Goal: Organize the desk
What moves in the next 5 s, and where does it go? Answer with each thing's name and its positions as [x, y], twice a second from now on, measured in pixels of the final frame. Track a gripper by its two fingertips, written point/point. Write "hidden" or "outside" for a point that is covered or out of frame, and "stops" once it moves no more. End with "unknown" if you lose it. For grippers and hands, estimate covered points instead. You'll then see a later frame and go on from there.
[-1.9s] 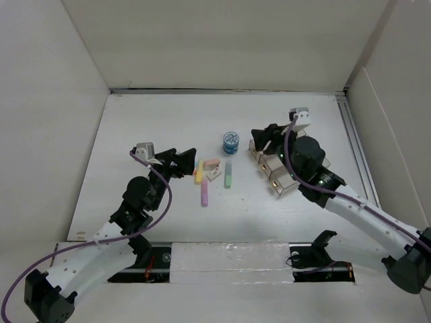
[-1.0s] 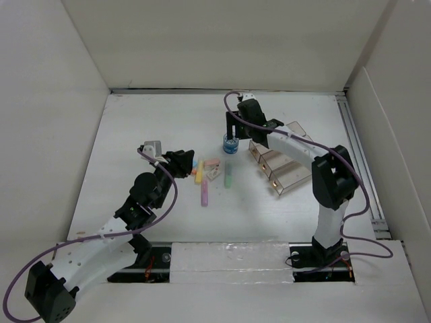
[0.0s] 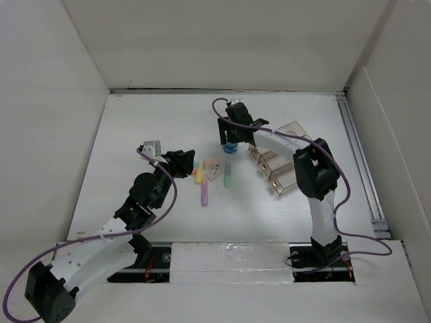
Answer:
blue jar with patterned lid: [231, 143] [236, 143] [266, 137] [266, 141] [264, 144] [265, 145] hidden [265, 145] stops
robot's left gripper: [183, 150]/[193, 150] [183, 150]/[193, 150] [183, 150]/[193, 150] [183, 150]/[193, 150] [183, 150]/[193, 150] [181, 149]/[191, 149] [140, 161]/[150, 153] [132, 165]/[140, 154] stops
robot's right gripper: [224, 139]/[240, 136] [231, 137]/[246, 135] [273, 122]/[288, 126] [264, 131]/[278, 135] [261, 136]/[276, 138] [256, 129]/[272, 132] [191, 143]/[206, 137] [164, 167]/[179, 157] [161, 166]/[176, 156] [158, 164]/[169, 157] [162, 167]/[173, 161]

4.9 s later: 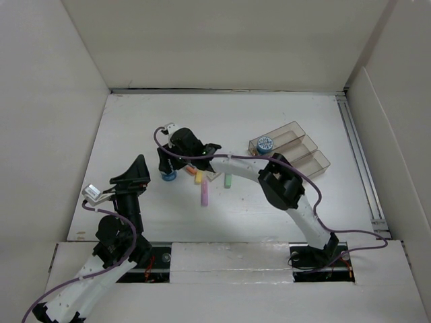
blue jar with patterned lid: [168, 170] [214, 133] [277, 129] [297, 128] [290, 130] [284, 135] stops
robot's left gripper: [132, 165]/[141, 154] [138, 162]/[150, 152] [173, 150]/[197, 146] [176, 149]/[200, 148] [176, 149]/[200, 148] [177, 150]/[201, 149] [194, 150]/[197, 150] [200, 154]/[203, 154] [200, 173]/[212, 173] [196, 198]/[208, 198] [202, 195]/[207, 195]
robot's right gripper: [161, 167]/[172, 160] [201, 127]/[213, 125] [288, 119]/[299, 126] [300, 121]/[310, 129] [288, 121]/[299, 128] [285, 116]/[300, 126] [279, 116]/[279, 116] [260, 140]/[260, 140] [254, 154]/[260, 153] stops

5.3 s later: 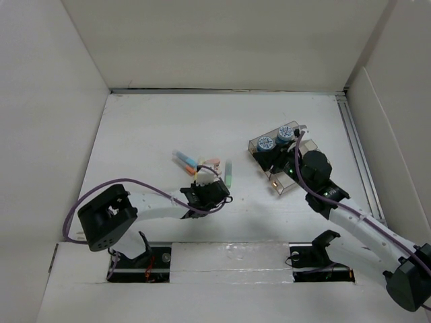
pink highlighter: hidden [222, 168] [269, 148] [288, 142] [290, 148] [289, 154] [289, 175] [293, 184] stops
robot's left gripper: [204, 198]/[208, 198] [220, 177]/[225, 177] [266, 155]/[270, 156] [284, 147]/[287, 149] [284, 153]/[286, 156] [284, 156]/[287, 159] [287, 172]/[289, 175] [281, 168]/[290, 177] [244, 158]/[258, 162] [222, 176]/[235, 177] [227, 176]/[231, 176]
robot's right gripper: [254, 152]/[260, 151] [271, 146]/[272, 146] [311, 151]/[311, 151] [307, 152]/[310, 152] [302, 151]/[306, 152] [300, 151]/[305, 152] [299, 151]/[304, 152] [296, 151]/[301, 151] [288, 151]/[288, 151] [280, 151]/[285, 152] [279, 152]/[283, 152]

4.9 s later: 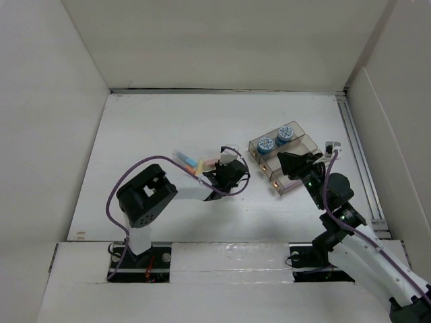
green highlighter: hidden hidden [298, 165] hidden hidden [288, 173] stops
robot's left gripper: [227, 175]/[231, 176] [242, 164]/[247, 164] [282, 171]/[286, 173] [299, 171]/[303, 173] [293, 170]/[301, 174] [270, 167]/[274, 168] [194, 161]/[201, 158] [184, 170]/[191, 167] [187, 168]/[193, 165] stops
robot's right gripper: [279, 152]/[283, 152] [282, 151]/[286, 151] [315, 153]/[315, 153] [313, 154]/[314, 153] [311, 153]/[314, 153] [309, 152]/[311, 152] [286, 153]/[289, 153] [281, 153]/[286, 153] [278, 153]/[282, 153] stops

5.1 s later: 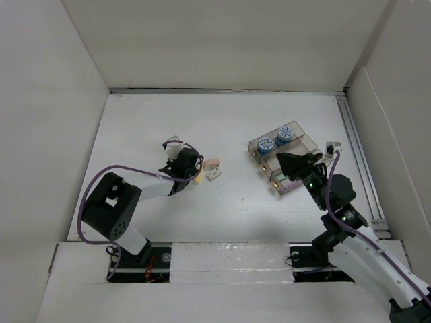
orange highlighter: hidden hidden hidden [191, 156] [241, 152] [294, 155] [295, 166] [292, 178] stops
robot's left gripper: [186, 168]/[191, 165] [187, 168]/[191, 166] [186, 170]/[189, 169] [185, 160]/[189, 159] [245, 162]/[249, 163] [289, 164]/[291, 166] [292, 166]/[294, 168] [286, 168]/[291, 173] [244, 155]/[252, 159] [194, 171]/[207, 171] [192, 177]/[203, 177]
robot's right gripper: [278, 153]/[282, 153] [278, 152]/[283, 152] [280, 152]/[284, 151] [280, 151]/[284, 151] [301, 150]/[301, 150] [308, 151]/[312, 152] [306, 151]/[311, 151] [304, 150]/[308, 151] [297, 150]/[297, 150] [280, 152]/[284, 152] [280, 151]/[284, 151]

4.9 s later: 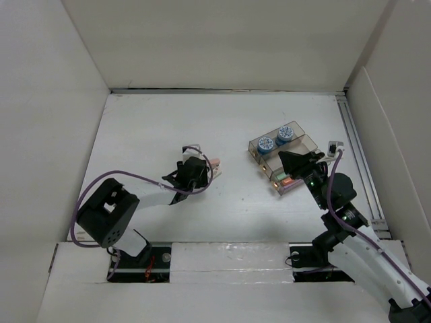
yellow highlighter: hidden hidden hidden [286, 155] [290, 164] [293, 175] [293, 178] stops
robot's left gripper: [192, 177]/[204, 177] [195, 174]/[200, 174] [202, 161]/[207, 160] [264, 164]/[268, 166] [288, 169]/[292, 171] [288, 167]/[297, 173] [229, 148]/[241, 148] [180, 159]/[192, 155] [183, 162]/[193, 159] [185, 160]/[190, 159] [197, 151]/[201, 150]
robot's right gripper: [280, 151]/[284, 151] [280, 151]/[284, 151] [280, 151]/[284, 151] [296, 150]/[296, 150] [301, 150]/[303, 150] [298, 150]/[301, 150] [293, 150]/[293, 150] [279, 152]/[282, 152] [274, 153]/[278, 153] stops

